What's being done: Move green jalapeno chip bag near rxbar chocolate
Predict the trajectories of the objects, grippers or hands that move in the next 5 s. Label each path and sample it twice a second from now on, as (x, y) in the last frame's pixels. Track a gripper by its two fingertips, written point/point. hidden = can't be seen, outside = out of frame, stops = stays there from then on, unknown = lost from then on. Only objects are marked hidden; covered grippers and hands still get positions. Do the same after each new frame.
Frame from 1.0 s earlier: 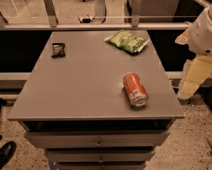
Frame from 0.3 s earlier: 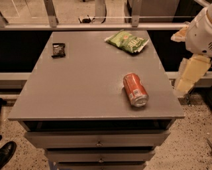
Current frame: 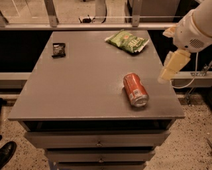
green jalapeno chip bag: (127, 41) (127, 41) (127, 41) (127, 41) (125, 42) (122, 42) (120, 42) (119, 39) (116, 17) (106, 7) (97, 15)
robot gripper with yellow fingers: (162, 81)/(164, 34) (143, 61)/(153, 24) (131, 46)/(145, 21) (127, 52)/(140, 30) (124, 55)/(137, 35) (123, 55)/(134, 38) (124, 53)/(129, 46) (125, 47)/(129, 41) (126, 22)/(129, 17) (119, 12)/(122, 6) (109, 21)/(112, 15)

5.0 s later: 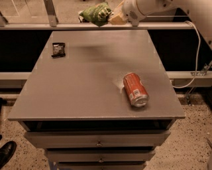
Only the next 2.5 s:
green jalapeno chip bag: (97, 15) (85, 23) (79, 30) (77, 37) (77, 42) (77, 44)
robot gripper with yellow fingers: (109, 21)/(112, 15) (96, 28)/(98, 23) (89, 34)/(91, 29) (84, 39)/(87, 34) (81, 48)/(86, 29) (90, 49)/(101, 18)

